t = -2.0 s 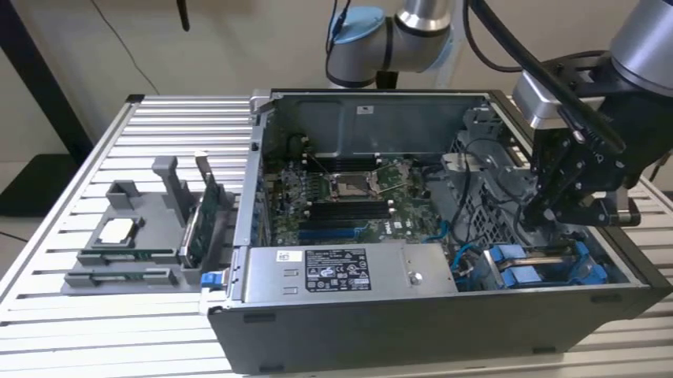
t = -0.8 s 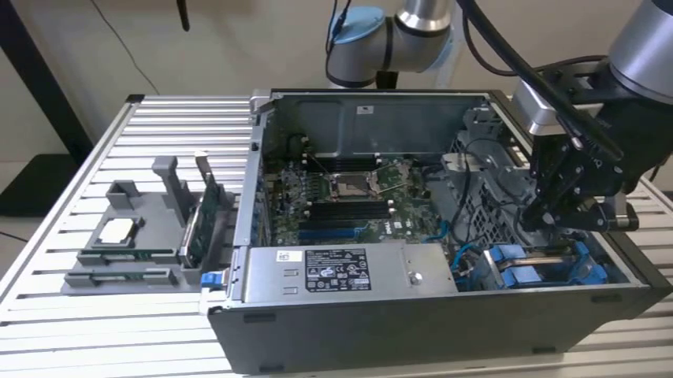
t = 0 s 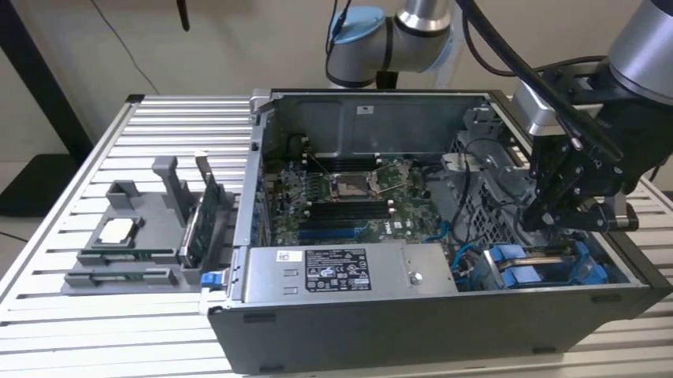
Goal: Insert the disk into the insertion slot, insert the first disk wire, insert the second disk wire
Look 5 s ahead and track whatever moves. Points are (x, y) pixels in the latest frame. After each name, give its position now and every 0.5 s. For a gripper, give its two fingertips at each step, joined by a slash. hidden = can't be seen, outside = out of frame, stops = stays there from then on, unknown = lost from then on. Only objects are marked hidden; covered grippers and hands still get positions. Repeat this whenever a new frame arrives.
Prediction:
gripper: (533, 220)/(535, 224) (533, 221)/(535, 225) (536, 224)/(538, 229) (540, 227)/(543, 232) (544, 229)/(546, 234) (545, 230)/(548, 235) (546, 231)/(548, 235) (546, 231)/(549, 236) (547, 233)/(550, 237) (548, 236)/(551, 240) (548, 239)/(550, 243)

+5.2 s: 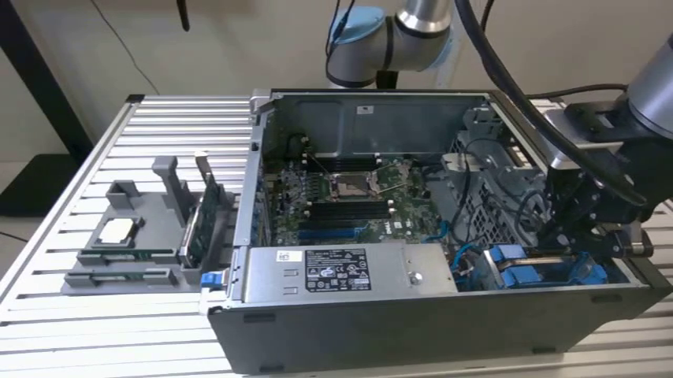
gripper: (547, 238)/(549, 243) (548, 238)/(550, 242) (547, 238)/(549, 242) (545, 239)/(548, 243) (544, 241)/(546, 245) (548, 233)/(551, 240) (551, 226)/(556, 237) (554, 221)/(560, 232) stops

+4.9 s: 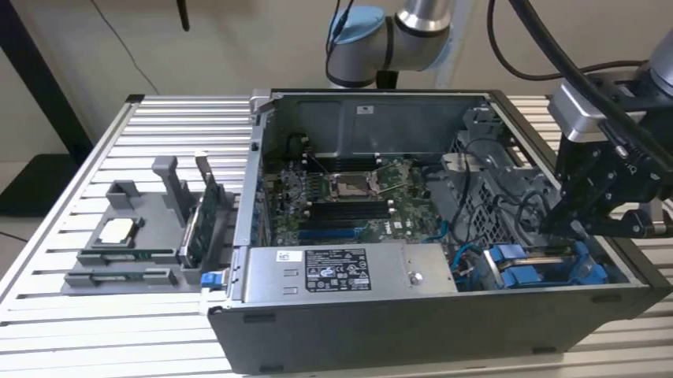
gripper: (555, 220)/(561, 231) (555, 218)/(562, 232) (558, 210)/(568, 228) (561, 210)/(567, 220) (553, 210)/(558, 220) (547, 210)/(552, 220) (546, 207)/(551, 217) (546, 206)/(552, 218) (546, 205)/(554, 222) (545, 206)/(553, 223) (547, 210)/(552, 219)

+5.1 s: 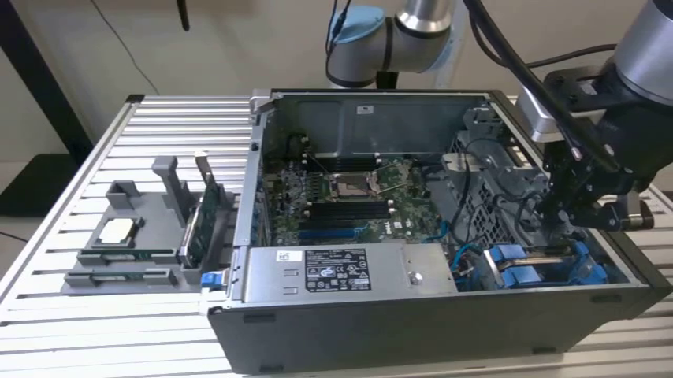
gripper: (547, 210)/(552, 219) (548, 214)/(551, 218) (548, 215)/(550, 219) (548, 215)/(550, 219) (548, 216)/(550, 221) (547, 220)/(550, 224) stops

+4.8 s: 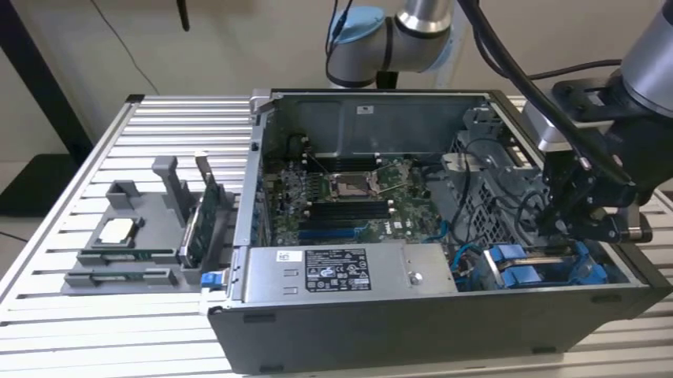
gripper: (546, 224)/(548, 229) (546, 225)/(548, 230) (545, 228)/(547, 232) (542, 230)/(544, 235) (540, 232)/(542, 237) (543, 232)/(545, 237) (544, 233)/(546, 238) (547, 234)/(548, 239) stops

